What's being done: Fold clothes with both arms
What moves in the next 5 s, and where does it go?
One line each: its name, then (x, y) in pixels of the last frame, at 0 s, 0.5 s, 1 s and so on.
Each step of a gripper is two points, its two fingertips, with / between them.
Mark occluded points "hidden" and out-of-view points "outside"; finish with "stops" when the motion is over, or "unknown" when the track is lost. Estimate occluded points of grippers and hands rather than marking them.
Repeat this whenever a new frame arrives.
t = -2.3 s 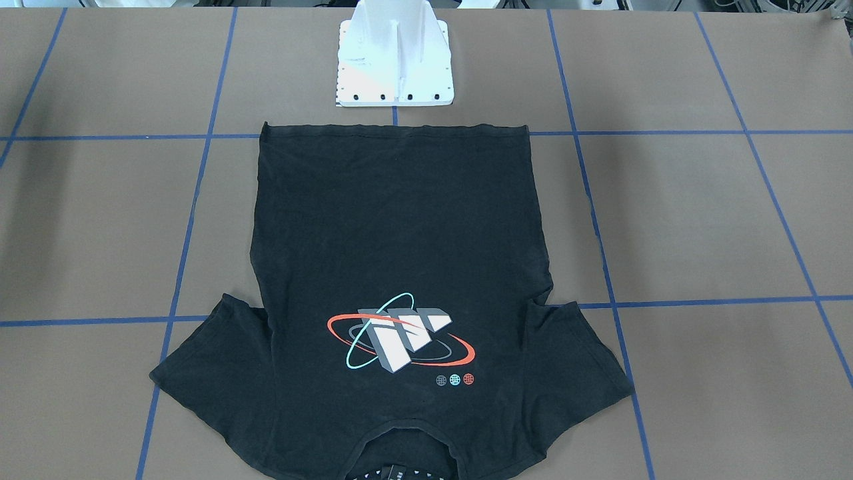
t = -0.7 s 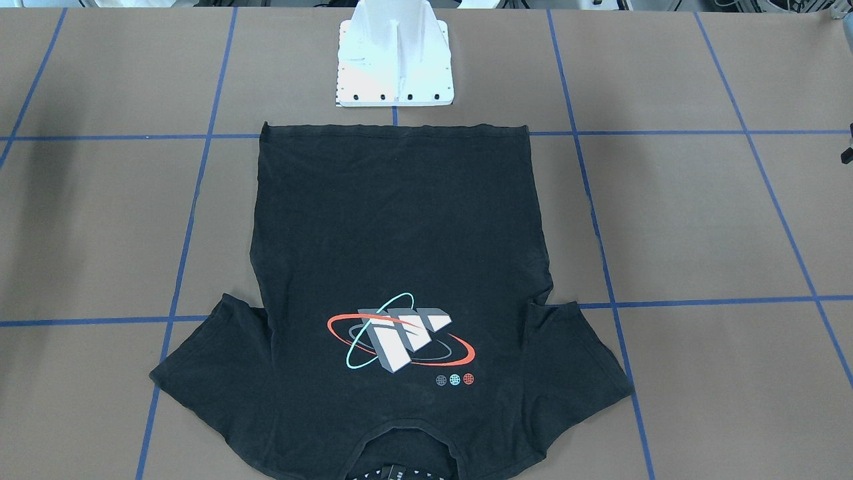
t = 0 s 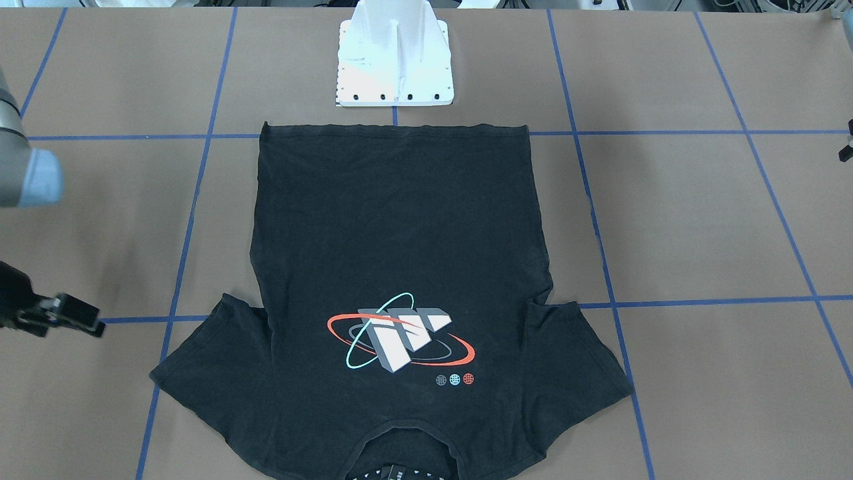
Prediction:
robot's left gripper: outside/(840, 160) outside/(840, 160) outside/(840, 160) outside/(841, 161) outside/(840, 161) outside/(840, 161) outside/(840, 162) outside/(840, 162) outside/(840, 162) outside/(836, 172) (817, 240)/(764, 220)
robot's right gripper: (97, 329)/(46, 330) (165, 397)/(120, 387) (185, 399)/(142, 389) (179, 394)/(140, 385) (171, 391)/(142, 384) (155, 381)/(155, 381) (210, 368)/(210, 368) (290, 369)/(290, 369) (320, 372)/(320, 372) (337, 366)/(335, 365) (369, 342)/(327, 335)

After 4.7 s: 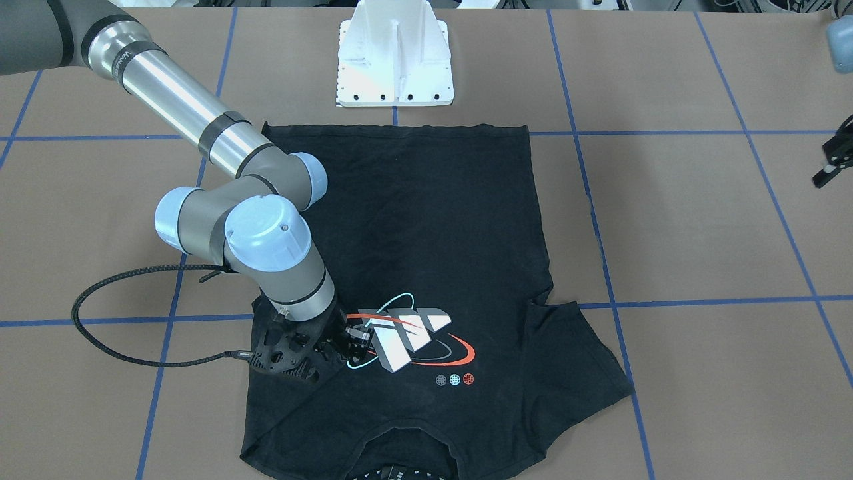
robot's left gripper: outside/(816, 185) (780, 271)/(728, 251) (703, 361)/(655, 342) (680, 386)/(640, 370) (655, 395)/(635, 387) (650, 397)/(632, 390) (644, 396)/(626, 389) (642, 397)/(625, 390) (636, 397)/(624, 392) (628, 396)/(628, 395) (609, 394)/(609, 394)
robot's right gripper: (353, 362)/(332, 358) (368, 322)/(321, 316) (345, 286)/(299, 283) (344, 276)/(298, 275) stops

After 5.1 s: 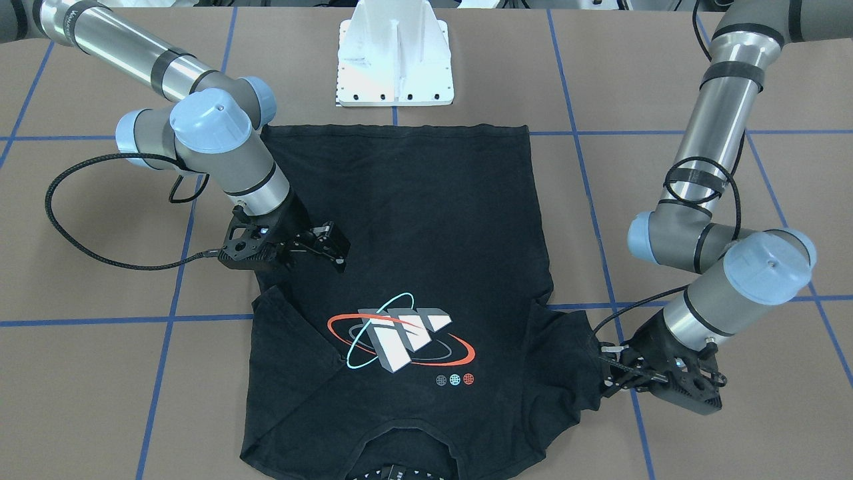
robot's left gripper: (601, 392)/(601, 392) (534, 377)/(533, 377) (505, 386)/(505, 386) (499, 399)/(497, 399) (500, 404)/(483, 402) (515, 392)/(467, 383) (529, 364)/(483, 355) (529, 333)/(487, 325) (530, 310)/(490, 301) (542, 277)/(503, 267) (558, 244)/(519, 231)
robot's right gripper: (341, 270)/(296, 269) (332, 270)/(287, 268) (330, 270)/(286, 268) (328, 270)/(284, 268) (326, 271)/(282, 269) (305, 256)/(262, 255) (295, 247)/(251, 246) (294, 246)/(251, 245) (293, 246)/(250, 245) (273, 233)/(232, 229) (249, 195)/(216, 182)

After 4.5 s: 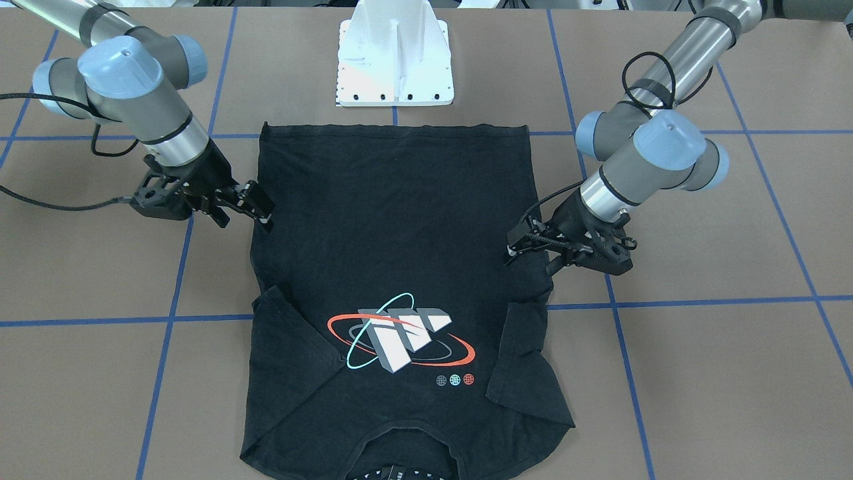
robot's left gripper: (544, 274)/(504, 263) (558, 243)/(519, 229) (551, 235)/(512, 220) (537, 201)/(500, 184) (531, 186)/(496, 169) (528, 181)/(493, 165) (531, 179)/(496, 163) (520, 149)/(488, 140) (537, 130)/(510, 130) stops
robot's right gripper: (270, 231)/(229, 226) (249, 192)/(217, 178) (258, 155)/(227, 140) (274, 138)/(243, 126) (277, 132)/(250, 122) (274, 131)/(257, 124) (271, 128)/(263, 125) (269, 118)/(269, 118) (267, 111)/(267, 111) stops

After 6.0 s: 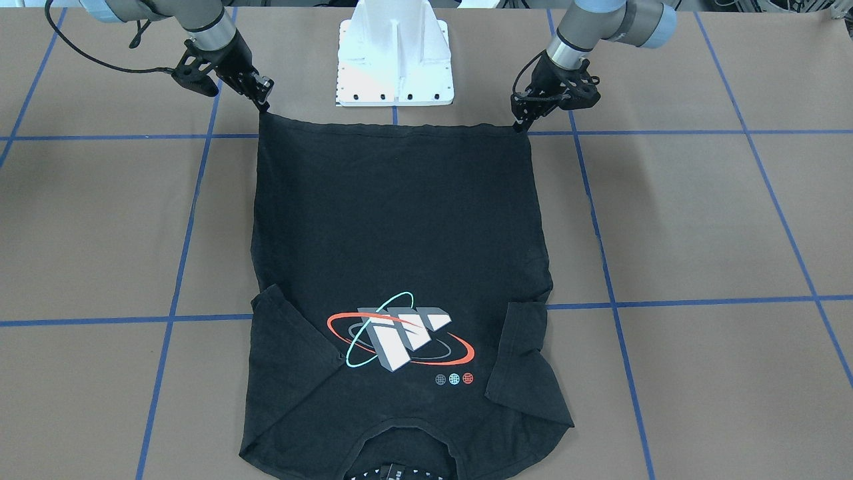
black printed T-shirt: (400, 305) (400, 304) (398, 294) (396, 282) (395, 284) (397, 319) (398, 336) (400, 342) stops
robot's left gripper: (521, 131)/(512, 132) (516, 124)/(516, 125) (508, 85)/(507, 85) (502, 70)/(501, 70) (503, 145)/(502, 145) (560, 226)/(560, 226) (581, 280)/(580, 280) (583, 344)/(583, 344) (600, 387)/(597, 389) (612, 387)/(591, 402) (609, 380)/(587, 393)
robot's right gripper: (266, 111)/(266, 111) (266, 110)/(265, 110) (253, 86)/(252, 86) (242, 82)/(242, 82) (238, 159)/(238, 159) (210, 244)/(209, 244) (192, 302)/(192, 302) (206, 358)/(206, 358) (222, 396)/(211, 384) (257, 402)/(221, 367) (246, 305)/(211, 281)

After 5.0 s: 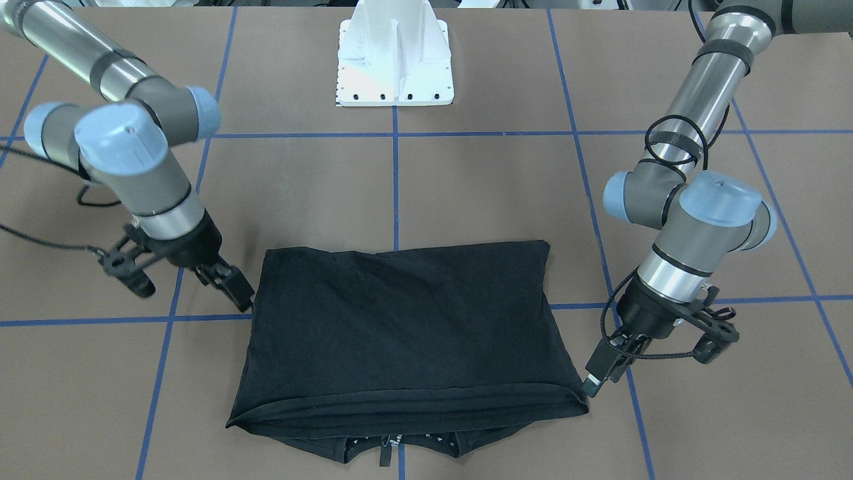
robot's right gripper: (247, 311)/(212, 287) (263, 260)/(230, 240) (282, 251)/(250, 234) (287, 257)/(261, 243) (286, 262)/(267, 252) (280, 266)/(264, 257) (273, 261)/(272, 261) (273, 256)/(273, 256) (270, 259)/(267, 257) (281, 272)/(255, 254) (291, 280)/(264, 260)

